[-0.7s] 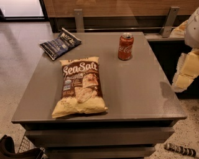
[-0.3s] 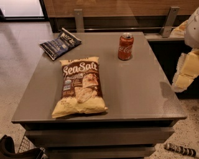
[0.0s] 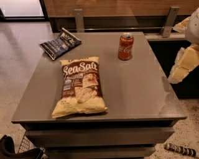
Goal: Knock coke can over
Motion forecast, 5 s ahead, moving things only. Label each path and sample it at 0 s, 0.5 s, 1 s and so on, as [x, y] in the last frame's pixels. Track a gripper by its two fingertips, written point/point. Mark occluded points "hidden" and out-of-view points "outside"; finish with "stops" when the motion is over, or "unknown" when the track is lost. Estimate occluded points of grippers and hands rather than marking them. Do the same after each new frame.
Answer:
robot gripper: [171, 81]/[174, 28] [158, 62]/[172, 20] [144, 50]/[164, 16] [132, 44]/[155, 15] [127, 46]/[150, 21] [124, 48]/[147, 25] [121, 51]/[143, 30] [117, 55]/[139, 36] [117, 53]/[133, 40] [118, 49]/[129, 42] [117, 49]/[128, 42]

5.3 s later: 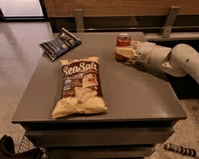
red Coca-Cola can: [123, 48] [124, 42] [128, 38] [130, 38] [132, 43] [132, 47] [128, 53] [126, 54] [125, 55] stops
robot gripper: [116, 50]/[127, 43] [118, 45]/[128, 37] [121, 42]/[130, 32] [124, 43]/[132, 33] [126, 48]/[133, 37] [126, 54]/[132, 42] [123, 59]/[128, 47] [122, 61]/[127, 48] [121, 61]/[126, 49] [121, 61]/[126, 49] [120, 65]/[126, 46]

